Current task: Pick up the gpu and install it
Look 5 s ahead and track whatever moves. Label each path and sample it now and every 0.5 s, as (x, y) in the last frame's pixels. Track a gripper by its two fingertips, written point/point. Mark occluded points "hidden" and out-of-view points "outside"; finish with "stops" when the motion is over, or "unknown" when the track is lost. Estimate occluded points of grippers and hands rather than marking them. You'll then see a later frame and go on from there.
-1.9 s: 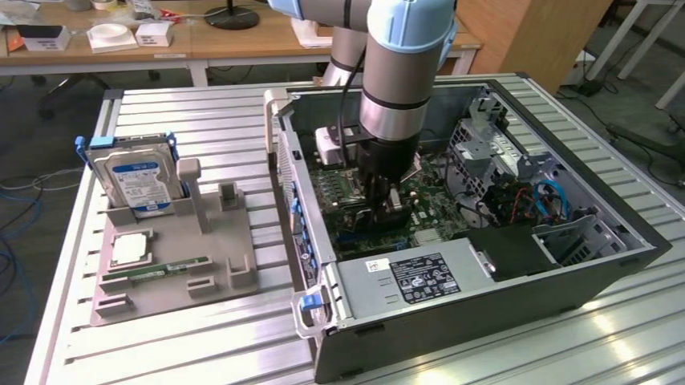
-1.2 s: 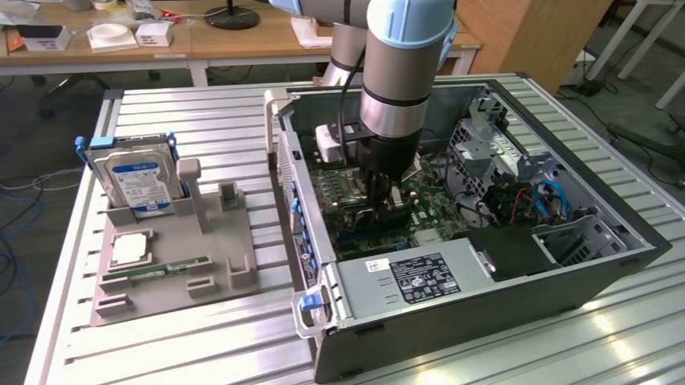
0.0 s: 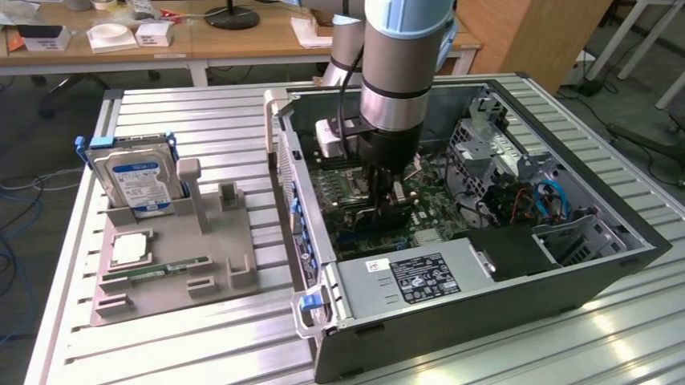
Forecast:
gripper: (375, 209)/(380, 221) (376, 205)/(381, 217) (377, 202)/(382, 214) (376, 201)/(381, 213) (375, 201)/(380, 213) (375, 201)/(380, 213) (376, 205)/(378, 209) stops

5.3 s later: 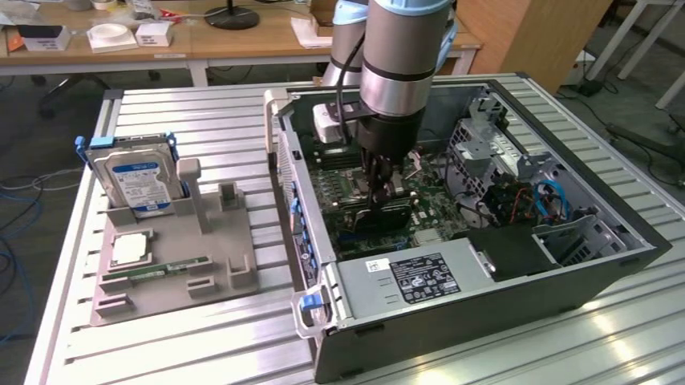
gripper: (373, 208)/(373, 208) (365, 209)/(365, 209) (358, 210)/(358, 210) (352, 211)/(352, 211) (345, 210)/(345, 210) (342, 206)/(342, 206) (337, 205)/(337, 205) (331, 205)/(331, 205) (328, 204)/(328, 204) (326, 202)/(326, 202) (323, 200)/(323, 200)

